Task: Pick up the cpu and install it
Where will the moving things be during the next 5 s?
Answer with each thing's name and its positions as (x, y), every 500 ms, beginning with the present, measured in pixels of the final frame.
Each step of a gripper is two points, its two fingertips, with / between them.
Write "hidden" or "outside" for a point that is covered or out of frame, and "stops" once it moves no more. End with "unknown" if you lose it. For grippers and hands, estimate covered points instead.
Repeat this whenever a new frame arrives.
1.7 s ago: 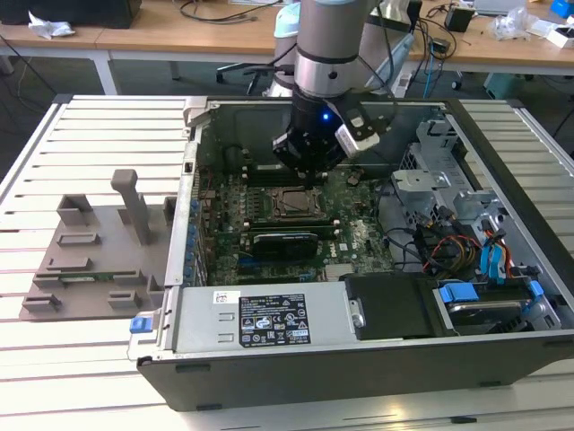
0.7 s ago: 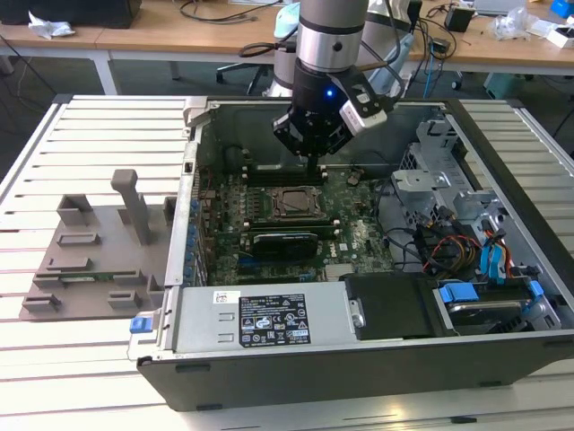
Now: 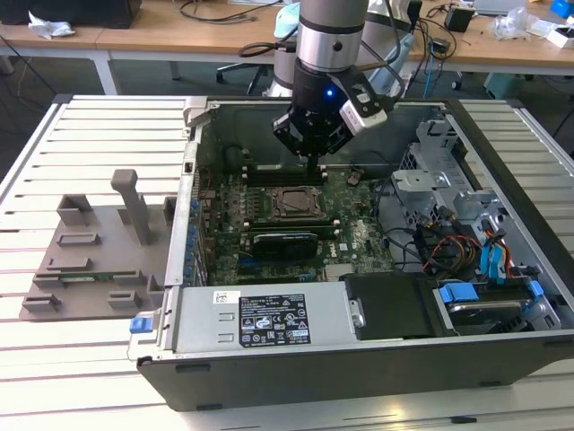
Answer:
gripper: (310, 173)/(309, 173) (310, 175)/(309, 175) (309, 178)/(309, 178) (309, 180)/(308, 180) (309, 181)/(308, 181) (307, 189)/(307, 189) (307, 198)/(306, 198) (305, 202)/(305, 202) (302, 206)/(302, 206) (295, 213)/(294, 213) (292, 217)/(292, 217)

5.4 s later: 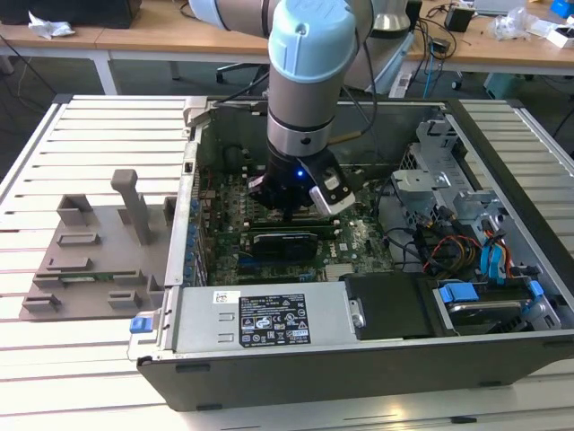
gripper: (288, 218)/(288, 218) (281, 220)/(280, 220) (273, 220)/(273, 220) (273, 219)/(272, 219) (272, 218)/(272, 218) (272, 219)/(272, 219) (271, 218)/(271, 218) (274, 215)/(274, 215) (289, 213)/(288, 214) (297, 211)/(296, 211) (299, 202)/(298, 202)

